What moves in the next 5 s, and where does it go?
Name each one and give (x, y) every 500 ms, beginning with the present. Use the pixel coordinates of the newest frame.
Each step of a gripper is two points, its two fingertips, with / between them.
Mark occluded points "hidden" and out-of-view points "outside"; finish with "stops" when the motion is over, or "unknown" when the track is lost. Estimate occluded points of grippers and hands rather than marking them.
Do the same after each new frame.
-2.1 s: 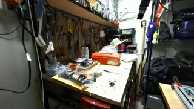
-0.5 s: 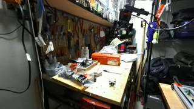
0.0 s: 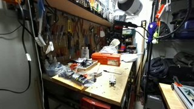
gripper: (119, 48)/(109, 46) (119, 47)/(108, 46) (117, 52)/(107, 51) (113, 58)/(104, 58) (110, 61)/(101, 61) (109, 64)/(100, 64) (106, 64)/(97, 64) (106, 66)/(97, 65) (109, 65)/(100, 65) stops

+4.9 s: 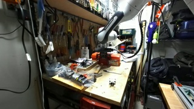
claw hammer with wooden handle: (97, 71) (97, 71) (97, 70) (97, 69) (98, 66) (99, 64) (100, 62) (101, 61) (100, 59) (100, 57) (100, 57)
gripper: (108, 64)/(100, 63) (108, 65)/(100, 65) (104, 65)/(102, 65) (103, 62)/(100, 62) (103, 55)/(100, 55) (104, 51)/(101, 50) (106, 48)/(102, 47) (106, 45)/(103, 44) (105, 42)/(102, 41) (105, 39)/(101, 39) (105, 39)/(101, 38)

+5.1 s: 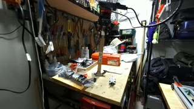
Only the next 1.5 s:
gripper: (105, 39)/(101, 38) (106, 39)/(101, 39) (113, 47)/(102, 48) (118, 48)/(105, 50)

